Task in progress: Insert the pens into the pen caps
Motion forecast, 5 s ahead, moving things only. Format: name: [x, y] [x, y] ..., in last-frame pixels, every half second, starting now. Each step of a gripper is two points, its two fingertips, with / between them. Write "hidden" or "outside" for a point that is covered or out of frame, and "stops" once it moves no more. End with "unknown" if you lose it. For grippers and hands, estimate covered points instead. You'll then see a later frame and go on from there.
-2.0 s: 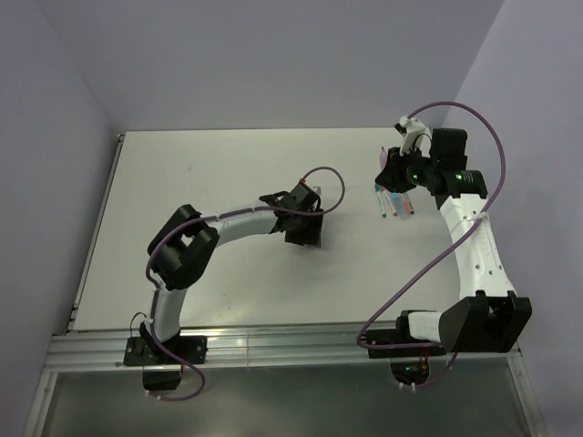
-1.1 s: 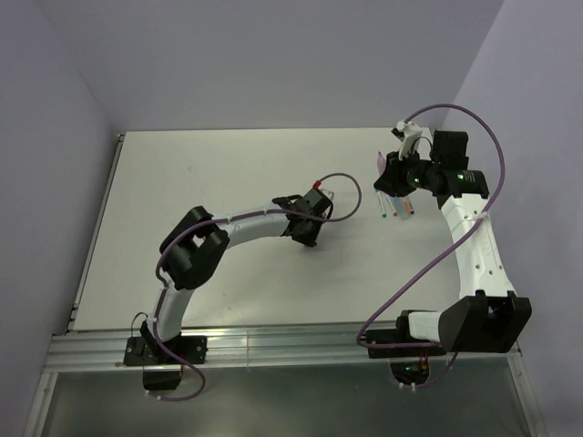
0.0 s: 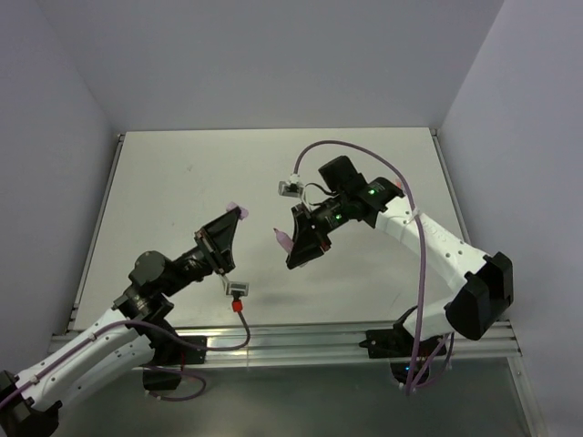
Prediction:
purple highlighter pen: [291, 247] [282, 260] [278, 264] [274, 266] [274, 263] [273, 259] [273, 259] [271, 256] [267, 253] [264, 252] [262, 253]
purple pen cap: [238, 210] [244, 224] [247, 232] [248, 238] [246, 233] [246, 235] [248, 234] [247, 235] [246, 235] [243, 232] [241, 235]
robot's left gripper: [240, 209]/[240, 210] [249, 232]/[249, 231] [249, 238]/[249, 238] [250, 238]/[251, 238] [248, 232]/[248, 232] [248, 234]/[248, 234] [250, 234]/[250, 234] [250, 234]/[250, 234] [249, 232]/[249, 232] [246, 233]/[246, 232] [247, 237]/[246, 237]
robot's right gripper: [287, 265]/[287, 264] [280, 291]/[279, 289] [274, 286]/[273, 284] [274, 284]/[273, 283] [275, 281]/[273, 280] [273, 278]/[272, 277] [273, 277]/[272, 276] [273, 277]/[272, 276] [266, 270]/[265, 269] [263, 269]/[261, 268] [262, 272]/[261, 271]

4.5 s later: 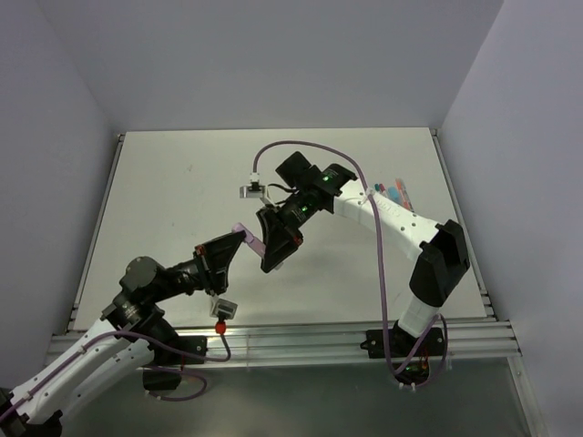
purple highlighter pen: [264, 252] [262, 253] [257, 247] [257, 236] [268, 198] [276, 183] [272, 188] [262, 194] stops
purple pen cap: [242, 232] [241, 235] [236, 228] [237, 217] [252, 177] [262, 161] [258, 165] [247, 170] [244, 172] [245, 174] [249, 175]
robot's left gripper: [246, 233]/[246, 233] [246, 237]/[246, 237] [242, 231]/[242, 231] [254, 250]/[250, 254] [228, 231]/[224, 248] [186, 136]/[218, 158] [227, 131]/[232, 133] [241, 149]/[240, 152] [248, 156]/[247, 159] [252, 160]/[252, 161] [253, 162]/[252, 162]
robot's right gripper: [263, 269]/[261, 268] [261, 271]/[260, 271] [256, 265]/[255, 264] [254, 263]/[253, 262] [264, 203]/[263, 200] [271, 199]/[271, 196] [266, 205]/[266, 203] [256, 212]/[256, 210] stops

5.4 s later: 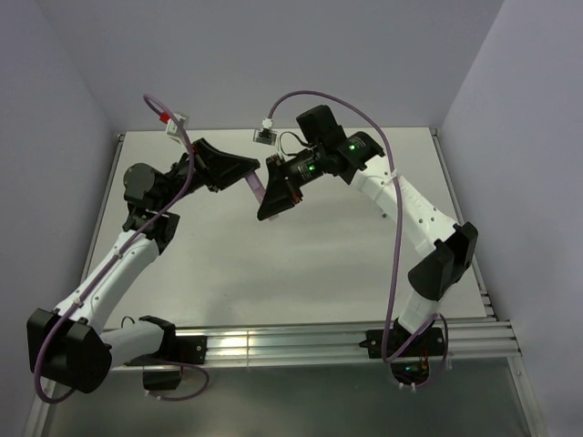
purple highlighter pen: [264, 198] [268, 202] [268, 205] [267, 218] [267, 225] [268, 220] [273, 211] [314, 201] [362, 206] [368, 204] [375, 205]
purple pen cap: [251, 176] [256, 180] [255, 184] [255, 196] [256, 202] [256, 196] [261, 188] [306, 179] [355, 188] [363, 188] [370, 189]
robot's left gripper: [260, 164]/[260, 165] [264, 169]/[265, 170] [264, 172]/[265, 174] [265, 186]/[266, 187] [265, 190]/[265, 191] [265, 184]/[265, 184] [262, 180]/[264, 181] [212, 139]/[232, 137] [205, 158]/[228, 155] stops
robot's right gripper: [257, 216]/[257, 214] [261, 219]/[261, 218] [262, 222]/[262, 220] [263, 209]/[263, 204] [263, 212]/[263, 205] [260, 216]/[260, 210] [260, 211]/[260, 210] [318, 192]/[320, 191] [356, 204]/[359, 204] [364, 202]/[367, 202] [372, 205]/[375, 205]

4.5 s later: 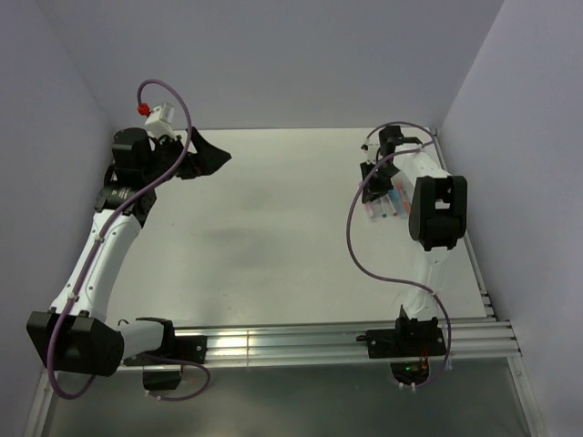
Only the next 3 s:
purple highlighter pen: [368, 204] [375, 205] [378, 205] stops
robot's left gripper: [205, 158]/[228, 155] [206, 159]/[228, 155] [206, 159]/[228, 155] [207, 159]/[229, 155] [203, 159]/[227, 157] [199, 169]/[225, 171] unknown
robot's right gripper: [364, 202]/[367, 202] [372, 205]/[375, 205] [372, 204]/[380, 204] [372, 198]/[382, 199] [363, 173]/[383, 174] [334, 201]/[354, 191] unknown

